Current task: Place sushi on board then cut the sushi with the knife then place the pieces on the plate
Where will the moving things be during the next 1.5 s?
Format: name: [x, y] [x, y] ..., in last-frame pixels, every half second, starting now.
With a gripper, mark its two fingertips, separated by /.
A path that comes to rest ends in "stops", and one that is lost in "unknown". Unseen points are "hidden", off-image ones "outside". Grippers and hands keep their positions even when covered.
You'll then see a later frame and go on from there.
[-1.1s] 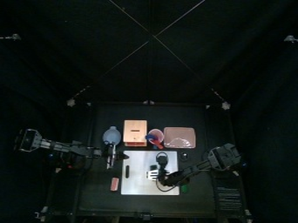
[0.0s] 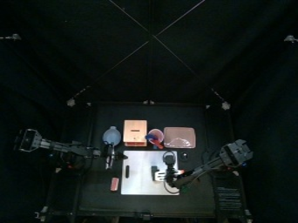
white slotted spatula: [168, 175] [175, 164] [168, 149] [158, 149]
robot's right gripper: [156, 172]/[166, 171] [162, 165]/[170, 158] [159, 151]/[166, 141] [156, 152]/[158, 141]

